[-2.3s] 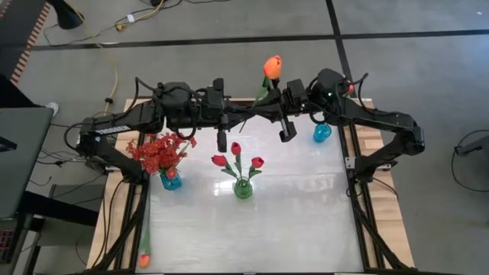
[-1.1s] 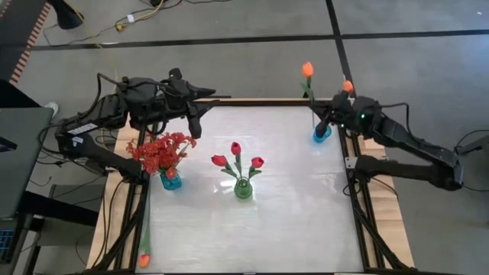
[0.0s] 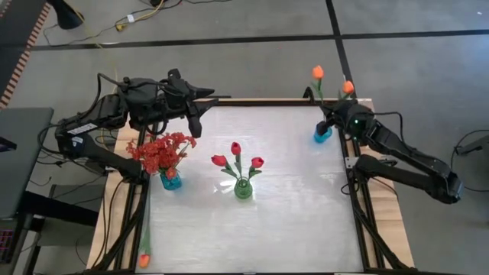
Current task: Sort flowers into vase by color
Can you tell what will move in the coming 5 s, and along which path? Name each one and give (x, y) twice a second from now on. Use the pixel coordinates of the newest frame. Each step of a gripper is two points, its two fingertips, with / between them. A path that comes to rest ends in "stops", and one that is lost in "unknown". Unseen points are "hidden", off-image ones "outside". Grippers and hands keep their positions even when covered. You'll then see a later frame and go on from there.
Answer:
robot's left gripper: (213, 91)/(217, 99) (213, 91)/(217, 99) (213, 91)/(217, 99) (213, 91)/(216, 99) (213, 92)/(217, 100) (214, 101)/(217, 109) (213, 110)/(215, 117) (198, 192)/(196, 200) (171, 228)/(167, 236) (153, 242)/(147, 248) (147, 230)/(142, 235)
robot's right gripper: (321, 106)/(321, 106) (320, 112)/(320, 111) (319, 113)/(321, 111) (320, 118)/(327, 112) (320, 124)/(327, 116) (311, 140)/(315, 131) (293, 160)/(294, 148) (288, 161)/(289, 150) (286, 156)/(288, 145) stops

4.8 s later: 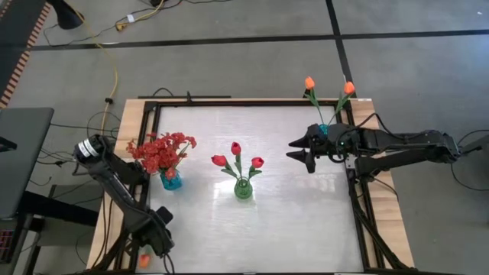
robot's left gripper: (147, 233)/(141, 238) (147, 228)/(142, 233) (153, 237)/(149, 243) (146, 240)/(144, 246) (156, 238)/(156, 245) (160, 234)/(163, 240) (158, 233)/(163, 237) (153, 232)/(159, 235) (145, 224)/(151, 227) (147, 224)/(153, 226) (151, 224)/(153, 226)
robot's right gripper: (286, 154)/(289, 145) (286, 156)/(289, 147) (286, 157)/(289, 148) (286, 157)/(289, 148) (286, 156)/(289, 147) (286, 156)/(289, 146) (287, 160)/(288, 149) stops

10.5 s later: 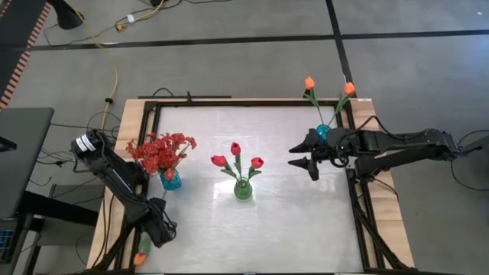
orange tulip: (150, 231) (138, 224) (125, 217) (113, 209) (120, 218) (127, 227) (158, 181) (186, 152) (200, 149) stops
robot's left gripper: (152, 228)/(152, 228) (154, 219)/(154, 219) (144, 199)/(144, 199) (116, 204)/(116, 204) (111, 229)/(111, 229) (134, 227)/(134, 227) (159, 185)/(159, 185) (185, 136)/(185, 136) (201, 136)/(201, 136) (203, 133)/(203, 133) (206, 137)/(206, 137)
robot's right gripper: (288, 163)/(289, 152) (288, 163)/(289, 152) (287, 161)/(288, 151) (285, 159)/(286, 149) (284, 159)/(285, 148) (283, 156)/(284, 145) (288, 143)/(288, 128) (270, 118)/(274, 102) (223, 115)/(222, 103) (204, 119)/(203, 110) (204, 122)/(203, 115)

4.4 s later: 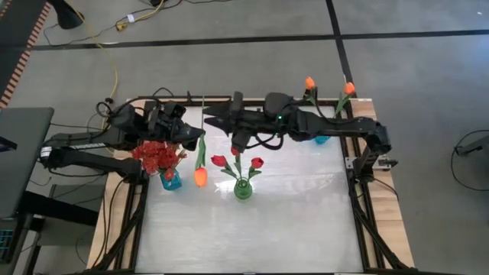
orange tulip: (202, 147) (203, 149) (210, 146) (226, 135) (243, 125) (273, 113) (313, 103) (326, 104) (326, 106) stops
robot's left gripper: (203, 133)/(203, 133) (206, 137)/(206, 137) (206, 137)/(206, 137) (206, 138)/(204, 137) (201, 116)/(194, 115) (179, 83)/(179, 87) (171, 81)/(174, 85) stops
robot's right gripper: (206, 119)/(205, 110) (204, 122)/(203, 114) (205, 123)/(204, 120) (204, 122)/(204, 122) (223, 113)/(223, 113) (279, 104)/(279, 104) (313, 108)/(313, 108) (326, 111)/(326, 111) (325, 112)/(325, 112) (325, 111)/(325, 110) (323, 114)/(323, 114)

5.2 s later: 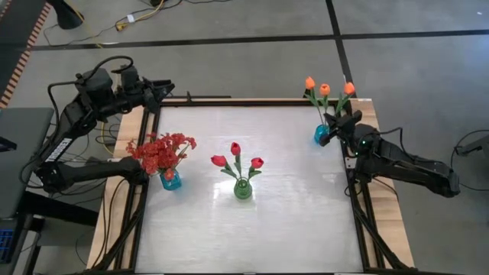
orange tulip: (316, 103) (320, 103) (325, 104) stops
orange tulip: (339, 106) (343, 110) (347, 114) stops
robot's left gripper: (170, 82)/(173, 85) (171, 83)/(174, 86) (168, 85)/(171, 88) (169, 86)/(172, 89) (167, 86)/(170, 90) (167, 86)/(169, 90) (167, 86)/(170, 89) (179, 91)/(182, 96) (194, 94)/(197, 101) (181, 100)/(184, 106) (169, 91)/(173, 96)
robot's right gripper: (324, 114)/(324, 114) (327, 113)/(327, 113) (332, 118)/(332, 118) (330, 120)/(332, 119) (326, 123)/(329, 121) (322, 126)/(330, 120) (322, 128)/(329, 120) (318, 136)/(322, 127) (301, 148)/(302, 139) (301, 149)/(301, 149) (301, 150)/(301, 150)

